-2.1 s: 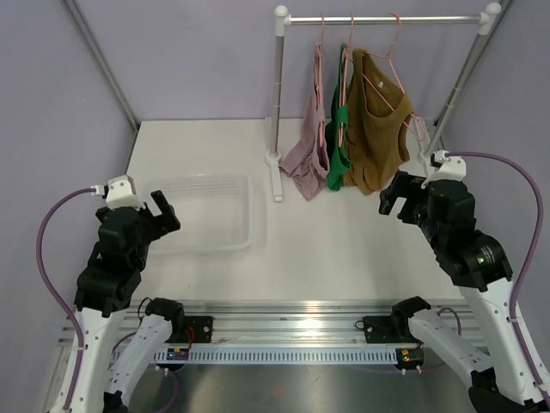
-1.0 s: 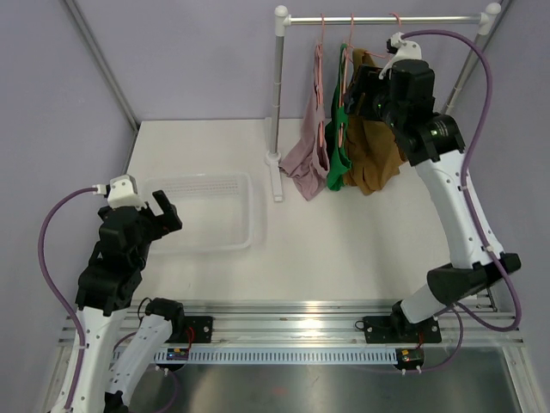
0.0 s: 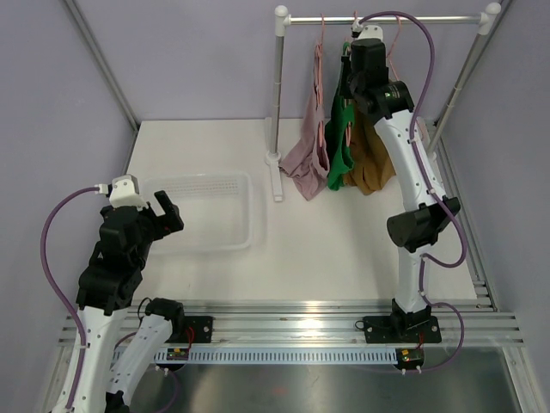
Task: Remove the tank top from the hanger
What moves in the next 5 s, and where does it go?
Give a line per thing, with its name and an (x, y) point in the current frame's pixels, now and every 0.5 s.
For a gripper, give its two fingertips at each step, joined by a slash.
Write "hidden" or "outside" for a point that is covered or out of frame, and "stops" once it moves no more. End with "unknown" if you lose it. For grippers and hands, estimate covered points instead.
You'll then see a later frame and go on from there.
green tank top: (341, 125) (348, 116) (364, 143) (368, 197) (359, 241) (359, 244) (355, 243) (344, 242) (335, 254) (322, 254) (320, 254)
pink wire hanger: (350, 83) (361, 73) (386, 110) (387, 174) (372, 224) (373, 228) (370, 224) (365, 211) (392, 162) (429, 121) (372, 129)
robot's left gripper: (142, 216)/(176, 207) (142, 216)/(176, 206) (146, 215)/(179, 206) (204, 184)/(230, 186) (300, 186)/(330, 208) (321, 186)/(334, 195) (313, 176)/(313, 176) (271, 163)/(271, 163) (308, 216)/(309, 216) (276, 216)/(293, 223) (228, 208)/(260, 221)
robot's right gripper: (349, 83)/(349, 83) (363, 69)/(363, 69) (386, 105)/(387, 105) (398, 190)/(398, 190) (376, 230)/(376, 230) (376, 234)/(376, 234) (375, 234)/(376, 234) (375, 243)/(375, 243) (385, 177)/(386, 177) (424, 145)/(424, 145) (369, 138)/(369, 138)

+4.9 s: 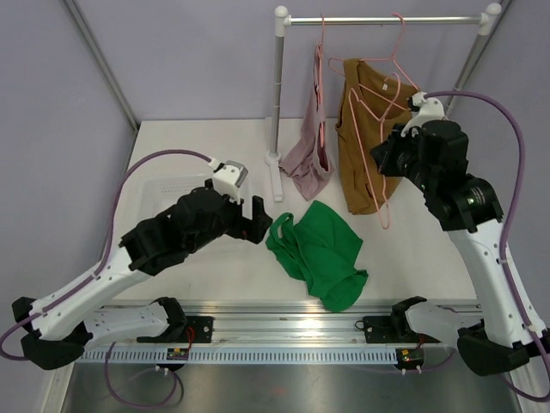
green tank top: (320, 254) (320, 254) (320, 254) (320, 254) (320, 254) (326, 256) (300, 225) (252, 201) (201, 224) stops
pink wire hanger: (375, 142) (362, 78) (352, 76) (353, 79) stops
robot's left gripper: (241, 207)/(272, 219) (218, 217)/(250, 229) (220, 218)/(251, 230) (252, 218)/(281, 232) (305, 248)/(330, 267) (322, 268)/(325, 270) (301, 231)/(302, 232) (214, 183)/(215, 183) (174, 202)/(209, 195) (179, 212)/(213, 211) (185, 217)/(218, 219)
robot's right gripper: (375, 151)/(375, 151) (359, 85)/(360, 86) (351, 83)/(352, 83) (346, 87)/(380, 88) (388, 155)/(423, 150) (372, 186)/(400, 175) (372, 190)/(400, 179) (371, 192)/(399, 179) (359, 160)/(386, 156) (331, 110)/(358, 112) (316, 86)/(337, 86)

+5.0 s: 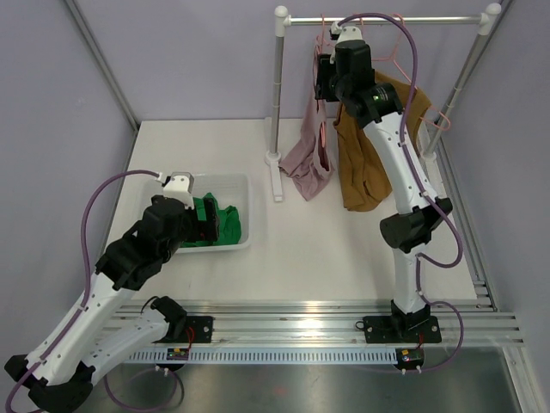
mauve tank top: (309, 142) (313, 139) (317, 135) (322, 166) (325, 211) (327, 237) (324, 238) (315, 248) (311, 263) (308, 266) (308, 267)
pink wire hanger: (321, 84) (327, 83) (332, 80) (338, 123) (342, 182) (346, 214) (343, 221) (338, 220) (342, 139) (348, 118) (336, 100)
robot's left gripper: (185, 217)/(218, 219) (188, 217)/(220, 220) (188, 217)/(221, 220) (197, 202)/(229, 203) (269, 187)/(298, 198) (290, 183)/(298, 186) (269, 176)/(269, 176) (258, 181)/(258, 181) (293, 238)/(293, 238) (245, 214)/(275, 226) (203, 220)/(235, 235)
robot's right gripper: (318, 86)/(334, 86) (327, 86)/(327, 86) (334, 73)/(334, 73) (345, 129)/(345, 129) (350, 202)/(350, 201) (358, 222)/(358, 222) (355, 237)/(355, 237) (353, 248)/(353, 248) (345, 171)/(345, 171) (355, 129)/(355, 129) (338, 100)/(338, 100)

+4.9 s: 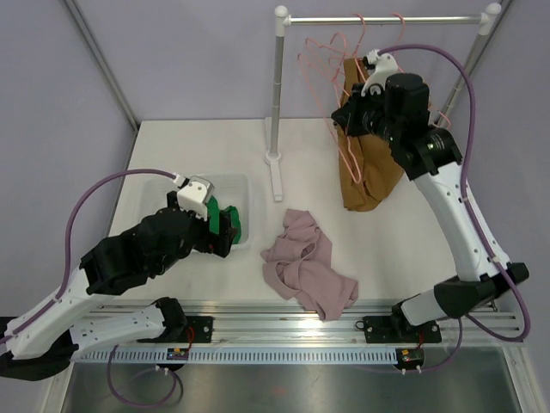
mauve tank top: (308, 267) (308, 267) (308, 267) (308, 267) (308, 267) (315, 268) (289, 232) (236, 197) (184, 182) (185, 202) (198, 210)
pink wire hanger: (354, 81) (357, 81) (376, 81) (371, 81) stops
pink wire hanger: (335, 108) (342, 71) (365, 77) stops
robot's left gripper: (204, 216)/(237, 229) (210, 225)/(240, 241) (208, 221)/(239, 235) (219, 220)/(250, 229) (281, 248)/(308, 264) (307, 271)/(307, 271) (288, 221)/(288, 222) (208, 169)/(208, 169) (161, 144)/(162, 144) (192, 187)/(193, 187) (204, 189)/(212, 188)
robot's right gripper: (337, 115)/(337, 115) (344, 78)/(344, 78) (364, 83)/(364, 83) (352, 92)/(380, 96) (370, 132)/(400, 132) (364, 186)/(389, 176) stops

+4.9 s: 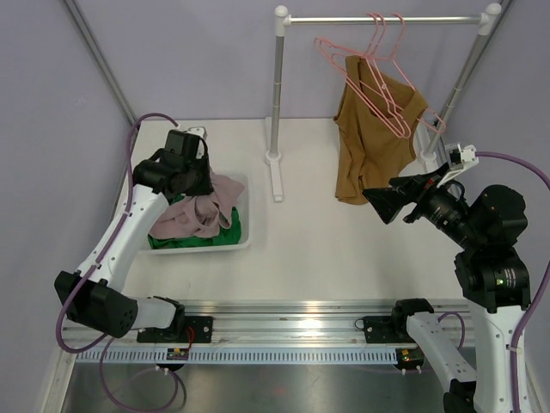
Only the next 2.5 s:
robot's left gripper: (207, 189)/(211, 189) (179, 187)/(213, 184) (120, 212)/(159, 202) (128, 237)/(165, 229) (134, 234)/(170, 227) (135, 230)/(171, 223)
robot's right gripper: (366, 189)/(391, 179) (371, 182)/(400, 178) (393, 197)/(429, 199) (407, 220)/(445, 223) (401, 221)/(439, 224) (399, 221)/(436, 224)

